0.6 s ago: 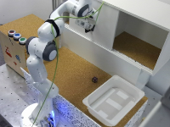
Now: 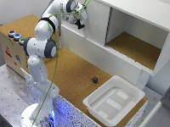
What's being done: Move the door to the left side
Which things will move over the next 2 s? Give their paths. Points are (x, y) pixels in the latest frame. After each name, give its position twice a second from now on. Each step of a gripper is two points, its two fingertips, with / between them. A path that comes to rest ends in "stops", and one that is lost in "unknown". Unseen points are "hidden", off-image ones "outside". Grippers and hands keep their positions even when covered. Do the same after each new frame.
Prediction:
gripper: (80, 20)/(78, 19) (79, 20)/(73, 17) (77, 22)/(72, 18) (78, 24)/(73, 20) (84, 28)/(79, 25)

